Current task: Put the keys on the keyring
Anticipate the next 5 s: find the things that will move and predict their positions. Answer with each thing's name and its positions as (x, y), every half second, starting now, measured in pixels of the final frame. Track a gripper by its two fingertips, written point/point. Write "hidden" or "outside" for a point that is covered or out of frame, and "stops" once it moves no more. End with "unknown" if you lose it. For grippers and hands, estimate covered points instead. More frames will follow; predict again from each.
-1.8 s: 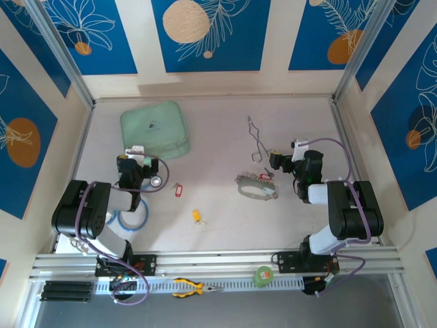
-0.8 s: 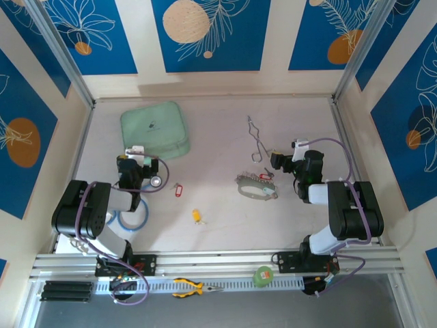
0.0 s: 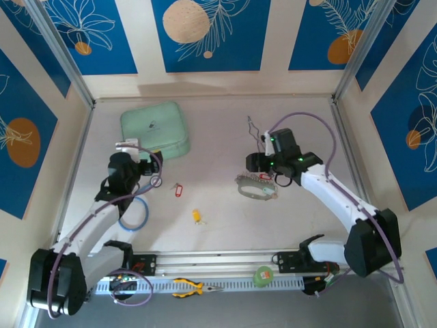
robot's left gripper: (133, 153)/(156, 152) (150, 165)/(172, 164) (150, 170)/(172, 167) (152, 170)/(173, 167) (152, 162)/(173, 159) (152, 159)/(174, 157) (152, 159)/(174, 156) stops
robot's right gripper: (250, 163)/(266, 162) (232, 178)/(243, 173) (232, 179)/(238, 175) (235, 177)/(240, 173) (238, 174)/(245, 169) (236, 180)/(242, 176) (235, 176)/(241, 172) (240, 174)/(245, 170) (239, 176)/(244, 172) (241, 177)/(244, 174) (245, 174)/(245, 174)

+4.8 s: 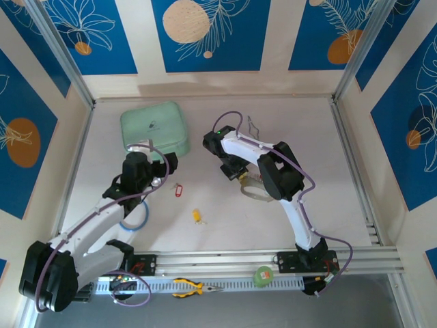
large metal keyring with keys: (258, 187) (251, 187) (244, 187) (238, 186) (237, 185) (232, 184) (221, 188) (218, 192) stops
robot's left gripper: (150, 158)/(172, 154) (149, 157)/(171, 154) (149, 158)/(171, 154) (149, 159)/(171, 156) (148, 159)/(171, 156) (159, 155)/(178, 159) (189, 162)/(194, 170) (207, 177)/(208, 185) (210, 180)/(211, 185) stops
robot's right gripper: (244, 175)/(245, 174) (234, 176)/(234, 176) (220, 178)/(220, 178) (219, 180)/(220, 180) (218, 180)/(219, 180) (218, 172)/(219, 172) (215, 176)/(215, 176) (215, 181)/(215, 180) (213, 184)/(213, 183) stops

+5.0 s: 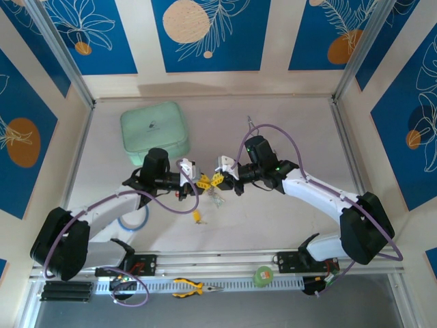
large metal keyring with keys: (214, 192) (212, 185) (208, 169) (207, 174) (208, 180) (208, 182) (209, 181) (212, 180) (215, 181) (219, 181) (220, 182)
robot's left gripper: (211, 184)/(211, 186) (210, 183)/(210, 183) (205, 158)/(205, 158) (207, 163)/(207, 163) (209, 169)/(209, 169) (211, 171)/(211, 171) (210, 172)/(210, 172) (191, 161)/(199, 148) (193, 149)/(199, 158) (212, 167)/(213, 178) (216, 172)/(216, 179)
robot's right gripper: (212, 184)/(212, 183) (212, 183)/(212, 178) (209, 179)/(210, 171) (210, 180)/(212, 174) (215, 174)/(217, 169) (213, 175)/(215, 169) (211, 171)/(212, 170) (219, 166)/(219, 166) (224, 163)/(224, 163) (222, 171)/(222, 171) (220, 174)/(220, 174)

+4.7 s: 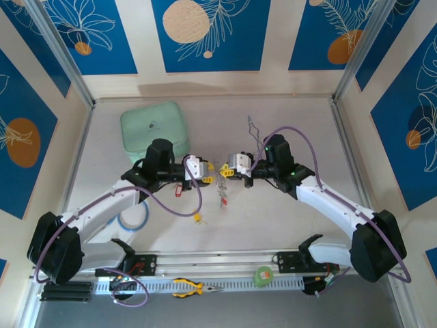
large metal keyring with keys: (221, 182) (220, 182) (219, 183) (217, 184) (219, 182) (220, 183) (219, 185) (218, 185) (216, 173) stops
robot's left gripper: (214, 171)/(215, 178) (216, 173)/(216, 179) (216, 174)/(216, 179) (216, 175)/(216, 175) (217, 173)/(217, 173) (218, 175)/(218, 175) (218, 174)/(218, 176) (218, 175)/(218, 175) (215, 163)/(215, 163) (214, 157)/(214, 157) (213, 160)/(213, 160)
robot's right gripper: (221, 172)/(221, 171) (219, 174)/(219, 174) (219, 176)/(219, 175) (219, 177)/(219, 172) (220, 174)/(220, 171) (222, 174)/(222, 172) (221, 174)/(221, 174) (221, 175)/(221, 174) (236, 161)/(239, 156) (250, 148)/(252, 146) (234, 166)/(236, 163)

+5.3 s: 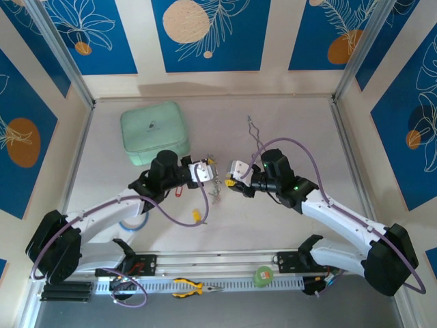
key with yellow tag: (198, 217) (198, 217) (198, 217) (198, 217) hidden hidden hidden hidden (250, 210) stops
robot's left gripper: (213, 164)/(213, 164) (210, 156)/(210, 156) (210, 159)/(210, 159) (209, 158)/(209, 158) (209, 158)/(209, 158) (210, 158)/(210, 158) (210, 158)/(210, 158) (209, 159)/(209, 159) (209, 160)/(209, 160) stops
robot's right gripper: (227, 181)/(228, 176) (220, 206)/(222, 198) (216, 228)/(217, 219) (201, 220)/(200, 211) (198, 222)/(195, 214) (199, 224)/(196, 218) (204, 222)/(204, 222) (225, 200)/(225, 200) (249, 199)/(250, 199) (243, 204)/(249, 204) (244, 202)/(251, 202)

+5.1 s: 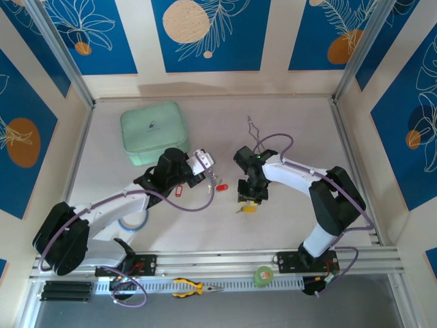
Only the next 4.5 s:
large metal keyring with keys: (212, 175) (212, 175) (212, 175) (212, 175) (209, 180) (211, 189) (214, 193) (216, 196) stops
key with yellow tag: (247, 210) (247, 210) (247, 210) (245, 207) (236, 199) (230, 195) (239, 201) (247, 207) (248, 213) (247, 213)
robot's left gripper: (207, 162)/(207, 162) (207, 162)/(207, 162) (207, 162)/(207, 162) (207, 162)/(207, 162) (206, 171)/(206, 171) (210, 184)/(210, 184) (215, 191)/(215, 191) (208, 183)/(208, 183) stops
robot's right gripper: (244, 202)/(251, 203) (245, 205)/(250, 206) (245, 205)/(246, 205) (245, 202)/(245, 202) (237, 188)/(237, 188) (225, 192)/(225, 192) (229, 190)/(229, 190) (248, 199)/(248, 199) (244, 206)/(244, 206) (242, 207)/(244, 207)

